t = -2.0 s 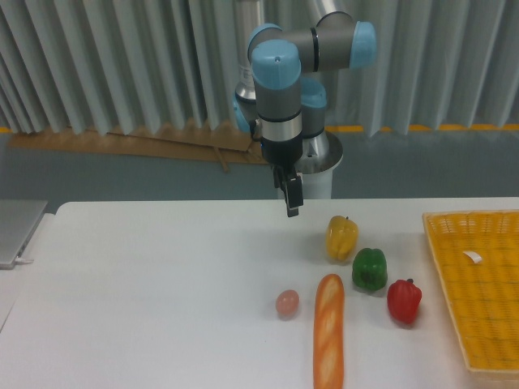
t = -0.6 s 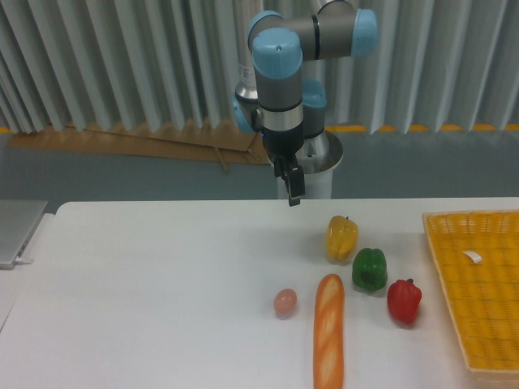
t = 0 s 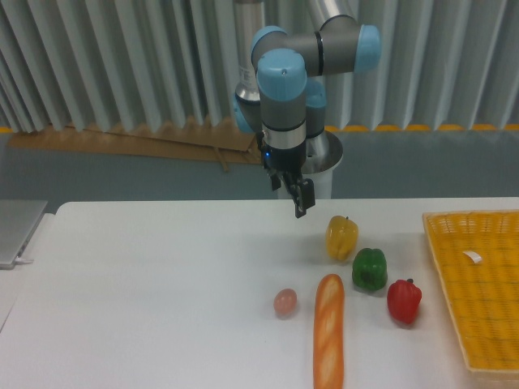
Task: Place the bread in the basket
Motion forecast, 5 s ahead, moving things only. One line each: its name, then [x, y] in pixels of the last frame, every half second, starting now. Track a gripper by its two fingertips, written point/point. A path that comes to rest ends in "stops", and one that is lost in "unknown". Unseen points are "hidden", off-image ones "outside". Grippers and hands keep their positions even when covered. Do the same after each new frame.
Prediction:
gripper: [300, 214]/[276, 189] [314, 226]/[289, 201] [316, 243]/[290, 217] [315, 252]/[281, 230] [326, 258]/[288, 241] [340, 287]/[302, 270] [349, 302]/[311, 284] [363, 309]/[325, 286] [359, 304]/[320, 284] [371, 294]/[330, 278] [386, 283]/[345, 270]

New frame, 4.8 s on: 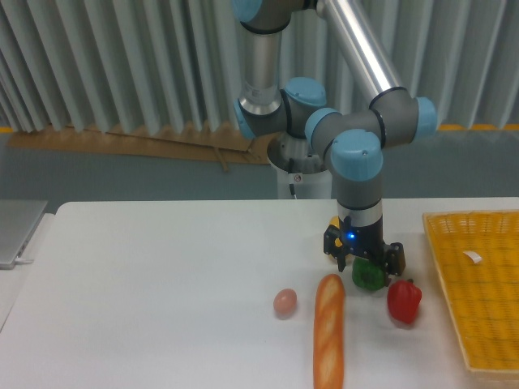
gripper: [387, 281]/[345, 268] [378, 289]/[338, 274] [357, 307]/[320, 289] [352, 314]/[315, 295] [351, 320]/[315, 301] [350, 325]/[315, 305] [342, 323]/[321, 311] [337, 323]/[318, 312] [330, 320]/[318, 313] [328, 319]/[319, 313] [330, 316]/[327, 313]

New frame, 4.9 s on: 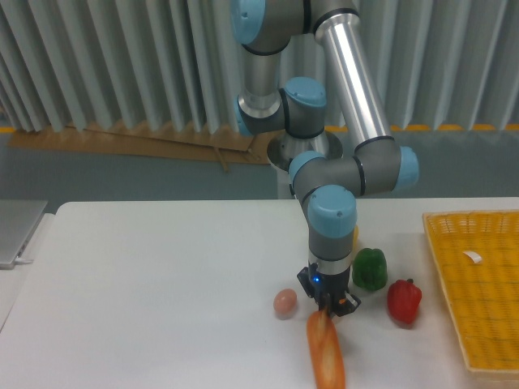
baguette bread: [326, 343] [350, 334] [374, 326] [398, 310] [437, 304] [473, 297] [496, 291] [502, 289] [494, 299] [486, 307] [485, 308]
gripper: [328, 317]/[324, 314] [334, 306]/[332, 305] [370, 294]/[370, 294] [384, 276]/[384, 276] [429, 271]/[429, 271] [464, 269]/[464, 269] [492, 261]/[492, 261] [500, 259]/[500, 259] [508, 269]/[483, 256] [517, 272]/[478, 249] [498, 265]/[458, 242]

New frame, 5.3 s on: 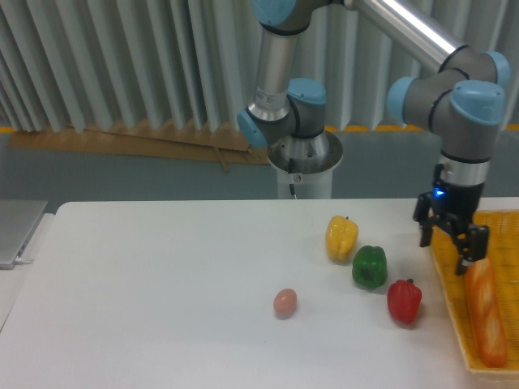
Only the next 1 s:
gripper: [463, 274]/[428, 248] [398, 258]/[374, 227] [367, 221]/[348, 191]

